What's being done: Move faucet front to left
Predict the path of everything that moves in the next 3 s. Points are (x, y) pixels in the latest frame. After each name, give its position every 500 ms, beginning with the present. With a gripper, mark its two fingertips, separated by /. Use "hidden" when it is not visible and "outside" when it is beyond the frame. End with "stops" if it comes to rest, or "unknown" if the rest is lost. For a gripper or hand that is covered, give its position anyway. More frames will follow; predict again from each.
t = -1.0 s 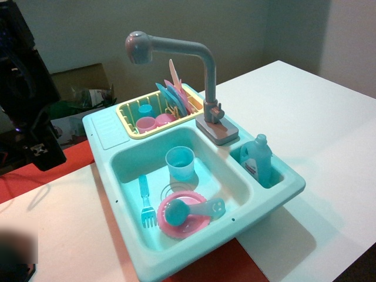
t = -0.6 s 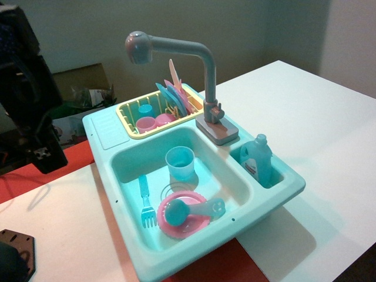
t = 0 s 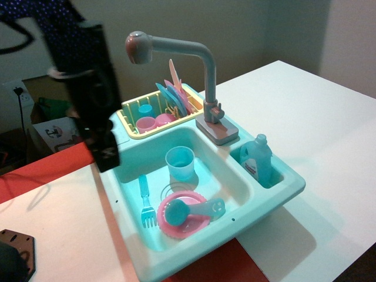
gray toy faucet: (192, 56) (192, 56) (192, 56) (189, 55) (196, 48) (190, 53) (190, 53)
black robot gripper: (110, 168)/(92, 151) (157, 164)/(137, 146) (184, 143)/(162, 127) (157, 129)/(136, 115) (133, 96)/(110, 86) (93, 84)/(70, 78) (72, 103)/(56, 96)

